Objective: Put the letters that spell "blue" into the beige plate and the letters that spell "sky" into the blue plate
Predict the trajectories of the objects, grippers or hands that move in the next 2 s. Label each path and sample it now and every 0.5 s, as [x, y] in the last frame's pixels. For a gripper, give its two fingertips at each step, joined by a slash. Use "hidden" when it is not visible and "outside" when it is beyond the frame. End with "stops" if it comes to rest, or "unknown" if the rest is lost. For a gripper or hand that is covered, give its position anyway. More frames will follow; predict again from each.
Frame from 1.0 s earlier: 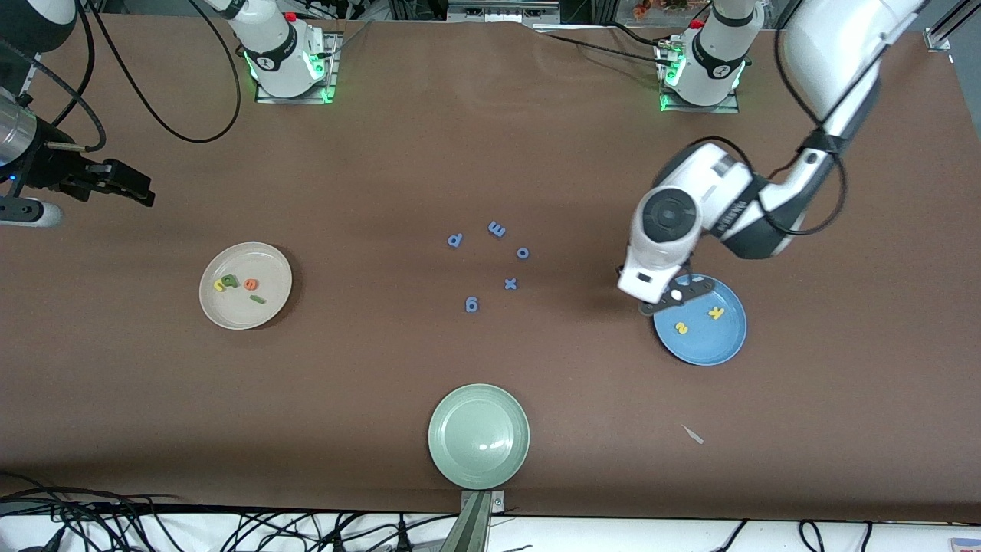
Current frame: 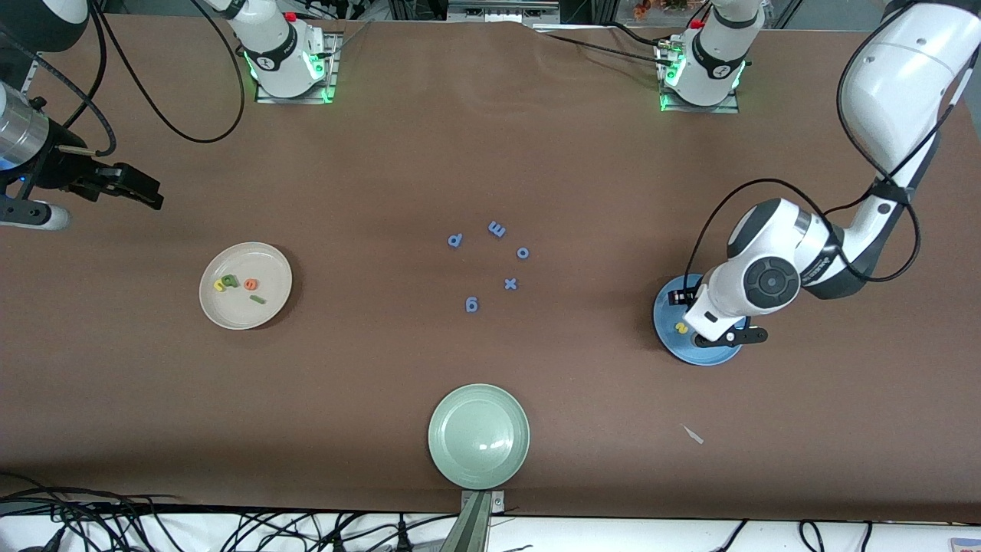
robot's left gripper: [679, 297]/[712, 294] [715, 276]/[769, 276] [776, 235]/[833, 248] [804, 216]/[865, 228] [783, 202]/[844, 216]

